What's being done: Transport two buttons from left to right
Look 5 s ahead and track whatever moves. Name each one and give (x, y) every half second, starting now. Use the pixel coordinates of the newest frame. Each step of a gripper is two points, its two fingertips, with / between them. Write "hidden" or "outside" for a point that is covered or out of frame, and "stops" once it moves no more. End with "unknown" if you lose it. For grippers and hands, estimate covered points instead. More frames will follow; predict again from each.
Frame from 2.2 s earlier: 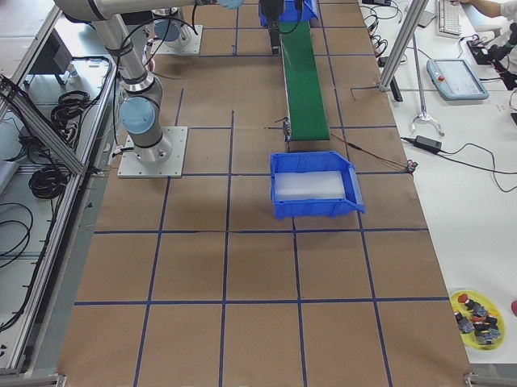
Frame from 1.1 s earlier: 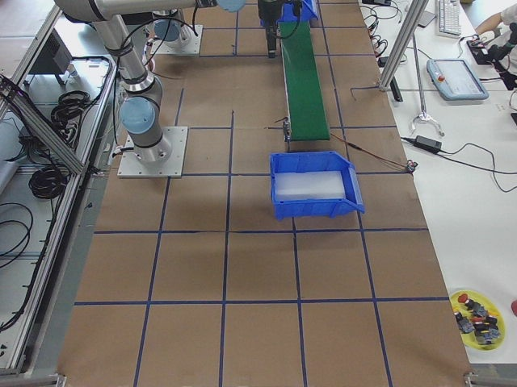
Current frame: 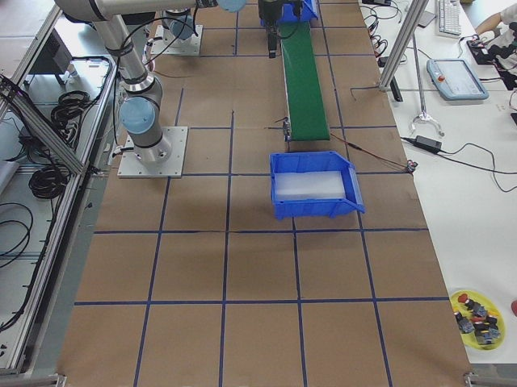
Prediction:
robot's left gripper: outside outside outside outside outside/(272, 8) (272, 5)/(271, 13) (271, 8)/(271, 14) (274, 3)/(274, 7) outside outside outside

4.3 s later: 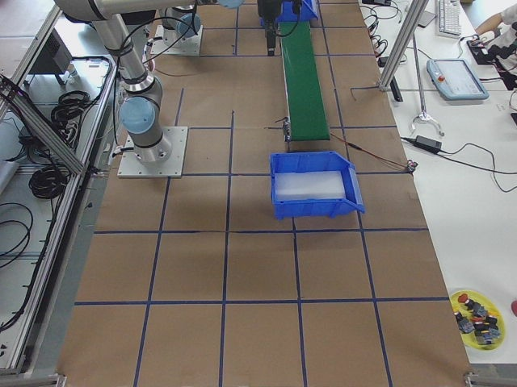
yellow-capped push button: hidden hidden hidden (301, 15) (298, 27) (297, 34) (297, 37) (298, 39) (298, 42) (299, 45) (299, 47)
robot's left gripper: outside outside outside/(299, 2) (299, 20)/(299, 24) (296, 32)/(297, 36) (297, 29)/(298, 37) (299, 12)/(300, 22) outside/(295, 4) outside outside outside

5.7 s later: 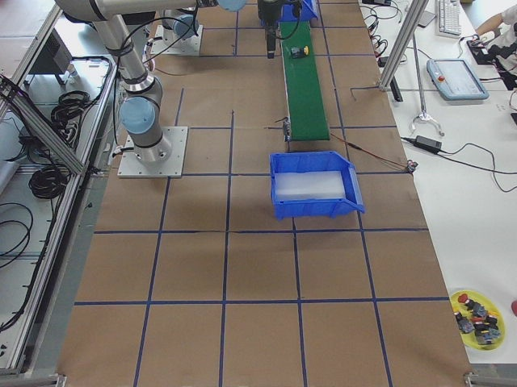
yellow-capped push button: (300, 52) (300, 55) (301, 58) (301, 61) (301, 64) (302, 67) (303, 70) (303, 73) (304, 77) (304, 80) (305, 84)
robot's left gripper: outside (290, 1)/(290, 9) (289, 4)/(289, 12) (289, 8)/(289, 12) (291, 2)/(291, 6) outside outside outside (294, 2)/(295, 6) (294, 14)/(295, 18) (295, 25)/(296, 29)
robot's right gripper: (270, 43)/(271, 58) (270, 43)/(271, 58) (270, 44)/(271, 59) (271, 43)/(272, 59) (271, 43)/(272, 59) (272, 43)/(273, 58) (276, 50)/(278, 65) (300, 63)/(302, 79) (311, 72)/(313, 88) (312, 80)/(314, 96) (313, 82)/(315, 97)

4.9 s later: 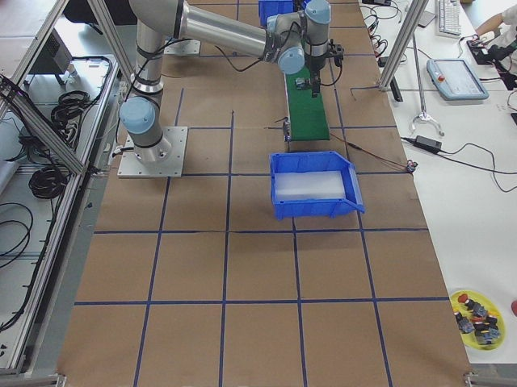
yellow-capped push button: (305, 83) (305, 87) (305, 90) (306, 94) (307, 98) (308, 100) (310, 102) (313, 116) (318, 141) (312, 163) (300, 184)
robot's left gripper: (295, 24)/(296, 28) (295, 26)/(296, 30) (298, 16)/(300, 26) (294, 9)/(297, 18) (286, 1)/(288, 11) outside/(277, 1) outside stops
robot's right gripper: (313, 82)/(315, 97) (312, 86)/(314, 101) (315, 85)/(316, 100) (310, 83)/(310, 99) (306, 86)/(306, 102) (305, 97)/(305, 111) (308, 101)/(308, 108) (314, 105)/(315, 112) (318, 145)/(320, 154) (313, 172)/(315, 181) (300, 182)/(301, 191)

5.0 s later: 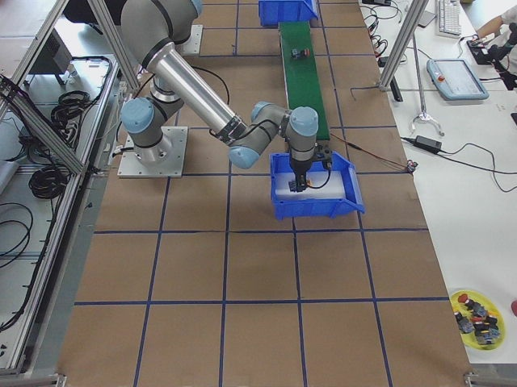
red-capped push button: (301, 53) (301, 56) (301, 59) (301, 62) (302, 65) (302, 68) (303, 72) (303, 75) (304, 78) (304, 81) (305, 84)
robot's right gripper: (299, 183)/(300, 192) (293, 185)/(294, 194) (294, 181)/(295, 195) (297, 175)/(299, 195) (308, 156)/(310, 177) (314, 114)/(316, 134) (311, 78)/(311, 94) (305, 70)/(305, 85) (305, 71)/(305, 86) (302, 77)/(302, 92) (301, 79)/(301, 95)

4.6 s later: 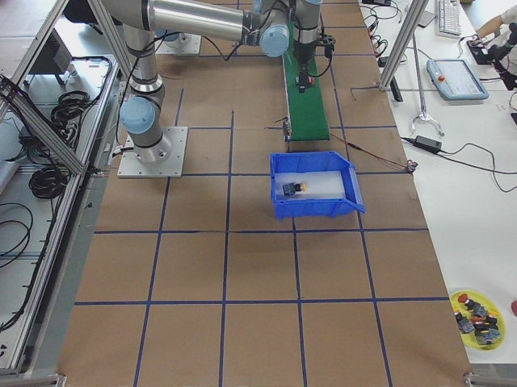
red-capped push button: (305, 81) (305, 85) (306, 89) (306, 92) (307, 96) (307, 100) (307, 104) (308, 107) (311, 107) (328, 129) (335, 162)
robot's right gripper: (301, 78)/(302, 93) (302, 80)/(302, 95) (302, 84)/(302, 99) (306, 87)/(305, 103) (307, 86)/(306, 101) (306, 89)/(306, 104) (308, 96)/(308, 111) (306, 106)/(305, 114) (308, 103)/(308, 111) (327, 126)/(328, 135) (334, 161)/(336, 171)

